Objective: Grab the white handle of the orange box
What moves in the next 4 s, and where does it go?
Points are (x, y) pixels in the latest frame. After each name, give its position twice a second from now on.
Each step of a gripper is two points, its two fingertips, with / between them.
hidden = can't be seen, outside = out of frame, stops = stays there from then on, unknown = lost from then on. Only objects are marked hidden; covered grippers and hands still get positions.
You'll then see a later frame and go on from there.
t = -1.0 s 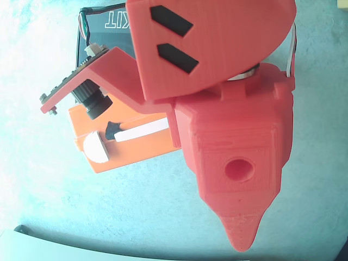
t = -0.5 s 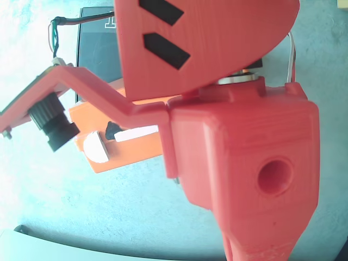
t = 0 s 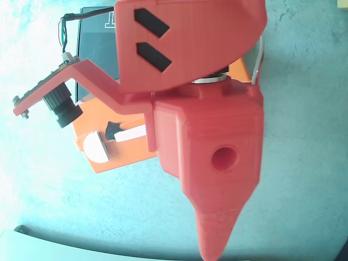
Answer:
orange box with white handle: (165, 109) (165, 109) (165, 109) (165, 109) (165, 110) (166, 112) (166, 114) (165, 126) (162, 145)
red robot gripper: (210, 260)/(208, 251) (153, 216)/(155, 198) (144, 181)/(146, 159) (168, 152)/(165, 128) (180, 136)/(176, 112) (175, 138)/(172, 118) (171, 140)/(169, 124) (161, 175)/(160, 160) (147, 232)/(148, 216)

